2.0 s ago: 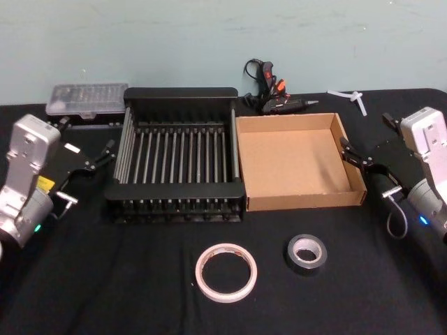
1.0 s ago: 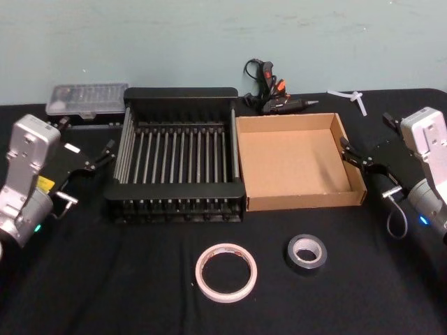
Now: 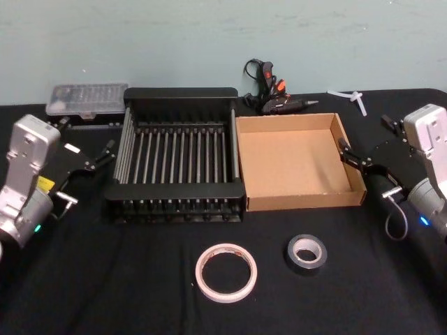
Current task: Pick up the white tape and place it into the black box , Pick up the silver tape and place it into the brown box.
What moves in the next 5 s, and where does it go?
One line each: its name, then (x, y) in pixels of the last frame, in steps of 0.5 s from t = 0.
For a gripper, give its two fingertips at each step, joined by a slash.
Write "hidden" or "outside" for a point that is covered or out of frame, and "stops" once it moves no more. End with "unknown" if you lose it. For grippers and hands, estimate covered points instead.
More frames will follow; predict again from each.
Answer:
robot's right gripper: (342, 136)/(382, 117) (334, 149)/(374, 131) (322, 180)/(361, 163) (313, 215)/(351, 198) (309, 235)/(345, 216) (307, 242)/(343, 223) (306, 244)/(341, 226) (303, 243)/(338, 225) (303, 243)/(338, 224) (306, 241)/(334, 226) (315, 237)/(326, 230)

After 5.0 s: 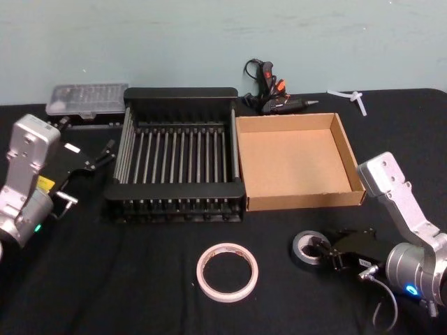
silver tape roll: (312, 250) (313, 251) (312, 234) (321, 195) (320, 164) (308, 152) (297, 152) (295, 153) (295, 157) stops
robot's right gripper: (315, 237)/(326, 230) (318, 235)/(325, 232) (318, 218)/(324, 215) (329, 178)/(336, 175) (327, 146)/(334, 142) (313, 132)/(319, 129) (301, 136)/(307, 133) (301, 137)/(307, 135) (295, 139)/(310, 132) (287, 142)/(318, 129) (286, 144)/(319, 130)

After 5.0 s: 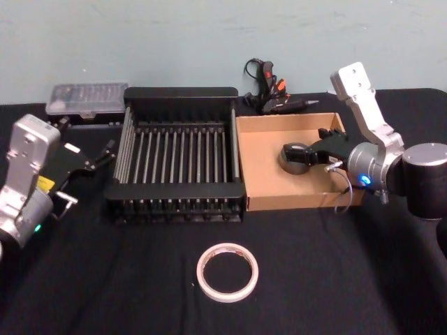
robot's right gripper: (286, 144)/(319, 130) (285, 152)/(319, 138) (282, 176)/(315, 158) (271, 217)/(303, 194) (252, 233)/(282, 207) (233, 244)/(262, 216) (228, 257)/(256, 226) (227, 265)/(255, 234) (226, 268)/(255, 237) (227, 268)/(255, 237) (232, 262)/(250, 242)

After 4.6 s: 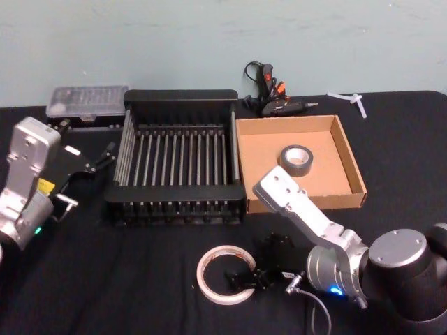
white tape roll: (227, 273) (227, 274) (228, 275) (231, 275) (230, 254) (228, 223) (225, 175) (214, 141) (204, 141) (193, 142) (196, 147)
robot's right gripper: (227, 267)/(255, 238) (233, 260)/(249, 244) (240, 255)/(245, 250) (241, 253)/(244, 249) (239, 229)/(243, 225) (238, 197)/(241, 193) (237, 149)/(241, 145) (227, 111)/(231, 108) (211, 108)/(215, 106) (206, 119)/(210, 117) (206, 123)/(210, 121)

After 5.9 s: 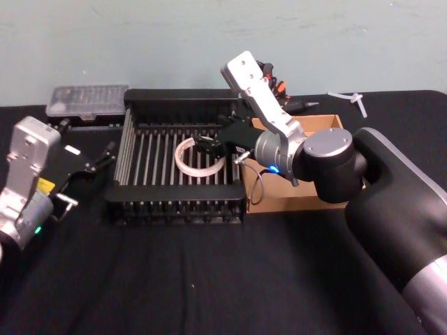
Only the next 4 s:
robot's right gripper: (195, 131)/(218, 114) (190, 134)/(221, 112) (201, 104)/(235, 83) (247, 97)/(284, 74) (305, 117)/(345, 99) (318, 137)/(357, 123) stops

